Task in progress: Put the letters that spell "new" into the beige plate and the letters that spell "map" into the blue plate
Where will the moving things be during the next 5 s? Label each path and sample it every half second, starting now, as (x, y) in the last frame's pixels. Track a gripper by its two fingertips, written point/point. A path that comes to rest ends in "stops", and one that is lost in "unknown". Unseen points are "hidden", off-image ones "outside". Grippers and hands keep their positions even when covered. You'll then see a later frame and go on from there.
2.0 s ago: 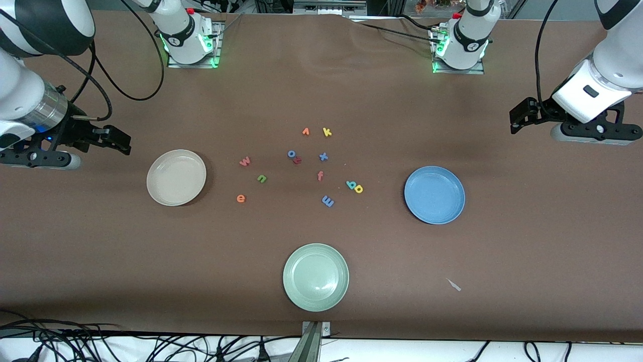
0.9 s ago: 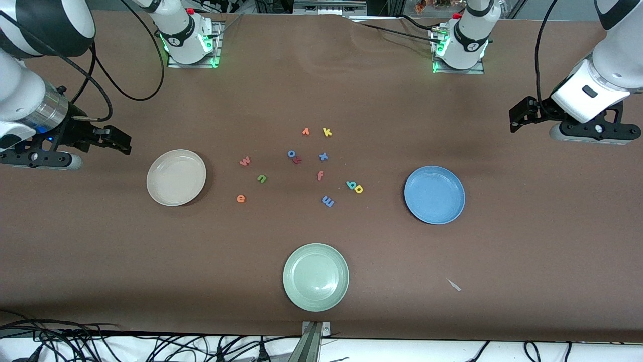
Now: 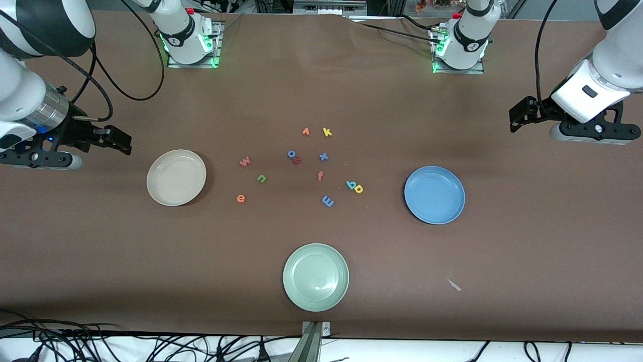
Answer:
robot's left gripper: (512, 129)/(552, 131) (512, 129)/(552, 131) (512, 129)/(552, 131) (511, 129)/(552, 131) (511, 129)/(552, 131) (507, 128)/(548, 131) (504, 123)/(545, 126) (504, 122)/(545, 125) (504, 122)/(545, 125) (504, 122)/(545, 125) (498, 121)/(538, 125)
robot's right gripper: (91, 149)/(128, 151) (91, 149)/(129, 151) (91, 149)/(129, 151) (91, 149)/(129, 151) (91, 149)/(129, 151) (91, 149)/(129, 151) (91, 149)/(129, 151) (92, 149)/(129, 151) (99, 150)/(136, 151) (154, 164)/(188, 162) (198, 175)/(228, 175)

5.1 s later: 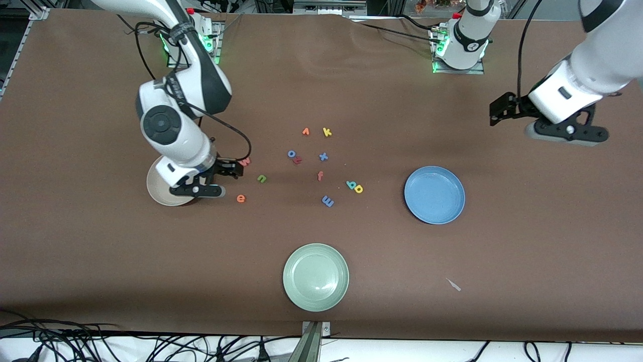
robot's left gripper: (492, 123)/(530, 127) (461, 155)/(496, 157) (432, 173)/(464, 168) (414, 184)/(443, 174) (406, 186)/(433, 173) (402, 197)/(425, 180) (382, 204)/(398, 182) (365, 201)/(379, 179) (359, 199)/(372, 177) (353, 195)/(364, 175) (355, 196)/(366, 176)
robot's right gripper: (205, 175)/(235, 176) (241, 168)/(266, 177) (251, 169)/(272, 180) (255, 171)/(272, 181) (257, 174)/(270, 182) (260, 176)/(267, 181) (261, 178)/(266, 181) (254, 175)/(261, 179) (204, 176)/(211, 177) (181, 175)/(189, 176) (187, 180)/(213, 183)

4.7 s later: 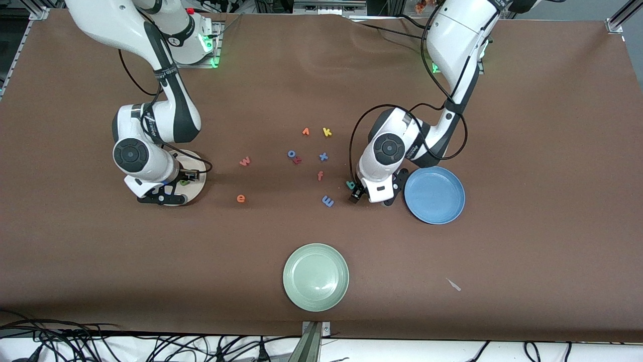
orange letter e: (241, 198) (241, 198) (241, 198) (241, 198) (241, 198) (241, 198) hidden (194, 180) stops
robot's left gripper: (354, 196)/(365, 176) (355, 195)/(366, 176) (355, 194)/(365, 177) (355, 195)/(365, 179) (356, 195)/(364, 180) (356, 195)/(364, 181) (355, 194)/(362, 182) (355, 191)/(359, 185) (360, 195)/(363, 188) (378, 195)/(383, 188) (428, 195)/(436, 190)
robot's right gripper: (175, 177)/(192, 178) (205, 184)/(231, 188) (218, 194)/(243, 199) (226, 194)/(250, 198) (231, 195)/(247, 198) (236, 197)/(243, 199) (224, 191)/(232, 192) (190, 180)/(198, 180) (184, 175)/(201, 175) (202, 162)/(227, 168) (222, 156)/(242, 170)

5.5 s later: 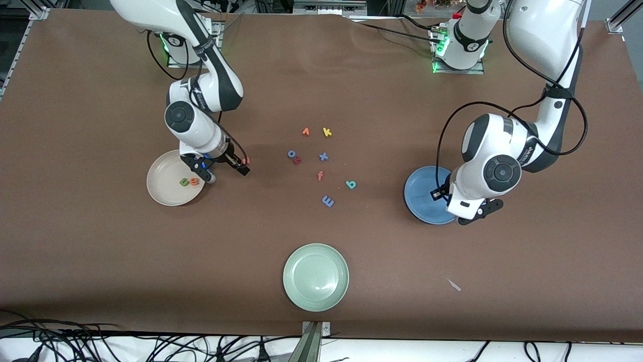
pink letter w: (245, 161) (245, 161) hidden hidden hidden hidden hidden hidden (189, 169) stops
robot's left gripper: (439, 190)/(447, 186) (435, 194)/(443, 191) (430, 198)/(445, 192) (405, 199)/(430, 189) (372, 192)/(397, 183) (345, 188)/(367, 176) (345, 187)/(361, 178) (344, 186)/(355, 180) (350, 188)/(357, 184) (396, 192)/(404, 190) (436, 190)/(444, 189)
robot's right gripper: (228, 155)/(246, 171) (236, 153)/(252, 168) (237, 156)/(252, 170) (242, 160)/(249, 167) (244, 161)/(249, 165) (215, 161)/(222, 165) (177, 173)/(185, 175) (167, 170)/(192, 177) (174, 155)/(206, 160) (153, 153)/(189, 150) (96, 141)/(136, 138)

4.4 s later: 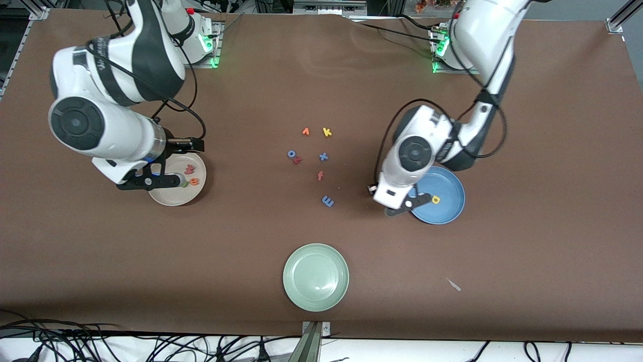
robot's left gripper: (381, 190)/(389, 187) (426, 190)/(434, 189) (442, 190)/(450, 190) (430, 190)/(453, 190) (403, 195)/(432, 190) (362, 209)/(386, 195) (337, 211)/(355, 193) (326, 210)/(342, 190) (322, 208)/(337, 189) (326, 201)/(331, 195) (330, 204)/(335, 198)
robot's right gripper: (161, 151)/(196, 149) (114, 147)/(152, 143) (75, 135)/(114, 134) (71, 138)/(110, 138) (76, 141)/(115, 141) stops

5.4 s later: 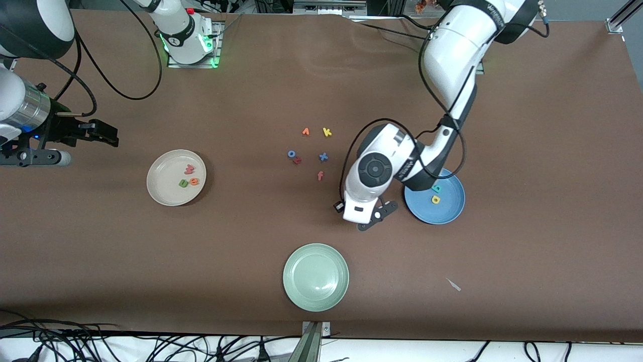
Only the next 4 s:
robot's left gripper: (348, 204)/(354, 200) (385, 205)/(393, 203) (434, 201)/(442, 203) (439, 195)/(446, 196) (425, 189)/(442, 192) (442, 179)/(474, 184) (493, 153)/(533, 156) (517, 123)/(558, 125) (527, 123)/(567, 126)

